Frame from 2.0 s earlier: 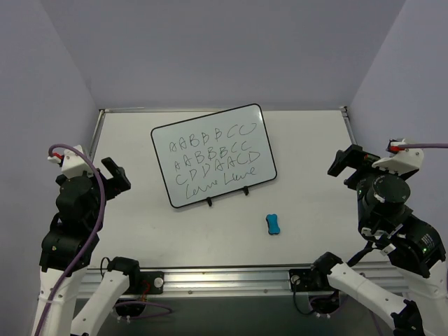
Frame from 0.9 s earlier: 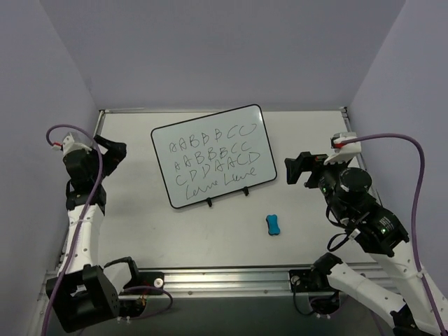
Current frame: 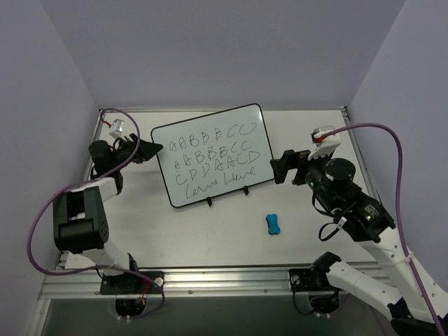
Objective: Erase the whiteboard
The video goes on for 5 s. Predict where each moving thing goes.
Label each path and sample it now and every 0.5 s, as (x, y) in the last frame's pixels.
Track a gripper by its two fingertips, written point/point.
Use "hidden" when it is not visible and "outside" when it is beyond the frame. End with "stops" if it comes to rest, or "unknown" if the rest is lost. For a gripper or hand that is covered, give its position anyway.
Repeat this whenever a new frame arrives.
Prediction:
robot's left gripper: (155, 146)/(162, 145) (160, 139)/(160, 139) (161, 140)/(161, 140) (162, 149)/(163, 149) (163, 154)/(163, 154) stops
robot's right gripper: (271, 161)/(298, 156) (270, 162)/(297, 156) (270, 162)/(297, 156) (271, 162)/(298, 156) (264, 164)/(290, 160) (262, 202)/(284, 201) (260, 223)/(277, 222) (265, 220)/(280, 222) (264, 222)/(276, 224) (269, 224)/(278, 225) (270, 226)/(277, 227)

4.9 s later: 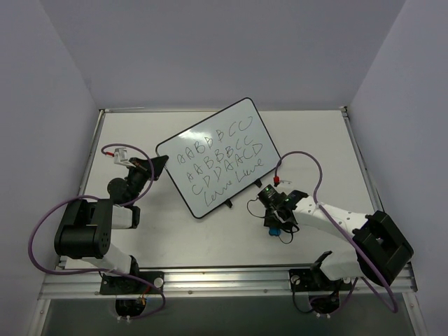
blue bone-shaped eraser: (274, 225) (270, 222) hidden (212, 162) (211, 159) (212, 147) (193, 157) (179, 162) (180, 154) (185, 151) (179, 160)
robot's right gripper: (270, 226)/(277, 226) (267, 222)/(272, 222) (242, 179)/(247, 178) (210, 167)/(214, 165) (212, 160)/(216, 157) (203, 154)/(207, 151) (182, 165)/(186, 161) (176, 162)/(180, 159) (178, 156)/(182, 153) (184, 152)/(188, 149) (177, 164)/(181, 162)

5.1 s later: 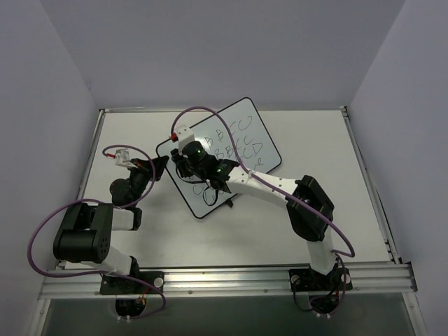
blue bone-shaped eraser: (178, 162) (183, 158) (206, 143) (208, 148) (204, 151) (219, 140) (245, 127) (214, 141) (233, 125) (251, 121) (215, 130)
robot's right gripper: (177, 165)/(181, 162) (182, 162)/(187, 159) (207, 145)/(211, 143) (210, 149)/(214, 147) (197, 154)/(201, 152) (218, 140)/(222, 138) (242, 128)/(246, 126) (211, 142)/(215, 139) (232, 125)/(235, 123) (248, 121)/(252, 120) (212, 132)/(216, 130)

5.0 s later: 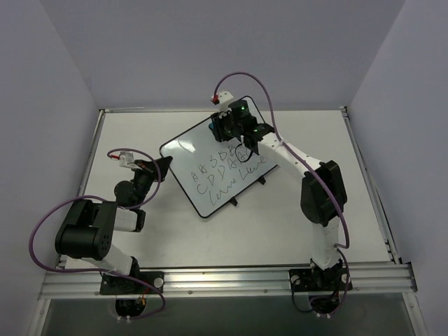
blue bone-shaped eraser: (215, 130) (188, 152) (205, 145) (251, 127) (257, 122) (251, 119) (255, 117) (255, 124) (225, 142) (224, 147) (250, 142)
robot's right gripper: (212, 132)/(216, 130) (186, 154)/(190, 151) (196, 151)/(200, 149) (252, 125)/(256, 124) (253, 121)/(257, 120) (246, 118)/(250, 117) (251, 116)/(255, 115) (252, 122)/(256, 121) (216, 146)/(220, 144) (228, 145)/(232, 143) (253, 142)/(257, 141)

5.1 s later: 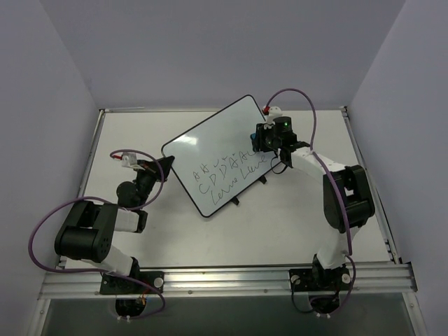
blue bone-shaped eraser: (256, 141) (244, 143) (230, 146) (197, 167) (191, 181) (224, 158) (213, 173) (201, 188) (215, 180) (240, 160) (224, 161)
robot's right gripper: (254, 142)/(257, 141) (258, 141)/(262, 141) (231, 146)/(235, 144) (190, 172)/(194, 169) (189, 184)/(192, 181) (225, 157)/(229, 156) (209, 174)/(213, 172) (197, 194)/(200, 191) (218, 178)/(222, 176) (242, 159)/(246, 158) (214, 166)/(217, 164)

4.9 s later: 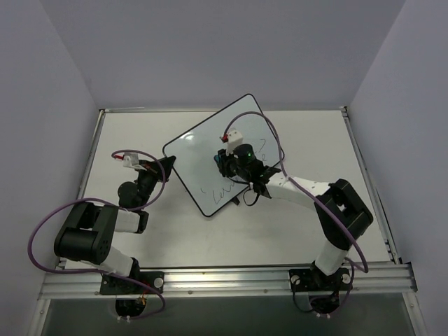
blue bone-shaped eraser: (221, 163) (239, 152) (205, 173) (198, 196) (212, 182) (240, 157) (262, 143) (269, 140) (260, 154) (266, 159) (270, 158)
robot's right gripper: (218, 164)/(222, 162) (235, 153)/(239, 151) (199, 178)/(203, 176) (195, 199)/(199, 196) (210, 184)/(214, 182) (238, 158)/(242, 157) (260, 143)/(264, 143) (265, 140)/(269, 141) (254, 156)/(258, 157) (263, 160)/(266, 161) (264, 159)/(267, 160)

